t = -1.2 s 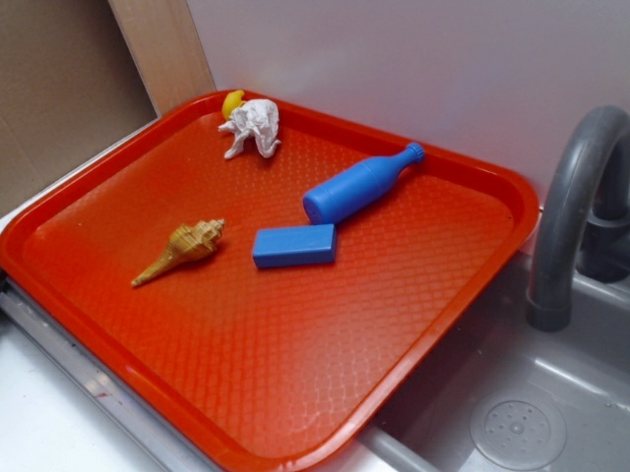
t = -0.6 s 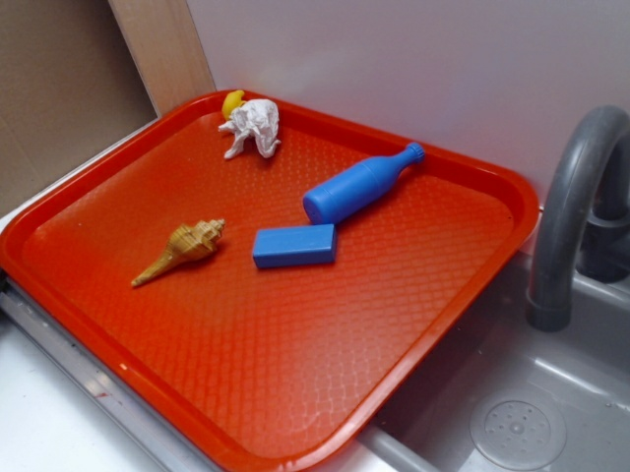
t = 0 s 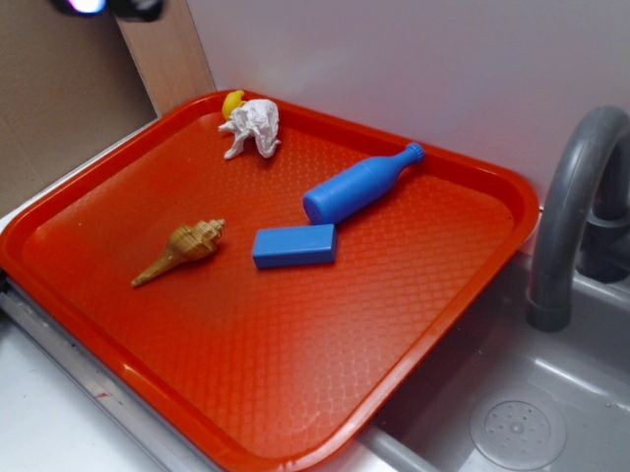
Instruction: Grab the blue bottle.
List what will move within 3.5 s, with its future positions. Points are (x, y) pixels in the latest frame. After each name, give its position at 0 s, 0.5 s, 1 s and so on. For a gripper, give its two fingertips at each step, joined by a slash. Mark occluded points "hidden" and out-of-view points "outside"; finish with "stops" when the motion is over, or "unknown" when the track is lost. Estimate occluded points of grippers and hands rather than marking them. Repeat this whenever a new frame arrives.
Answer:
blue plastic bottle: (357, 187) (357, 187) (357, 185) (357, 184) (357, 183) (264, 120) (171, 58) (96, 8)
blue rectangular block: (294, 246) (294, 246) (295, 246) (295, 246) (295, 247) (291, 250) (286, 252) (282, 255)
robot's right gripper: (108, 17)/(158, 21) (257, 77)/(310, 94) (309, 155)/(360, 179) (298, 178)/(349, 205) (318, 198)/(363, 225) (293, 205)/(331, 232) (203, 89)/(243, 99) (82, 15)/(126, 11)

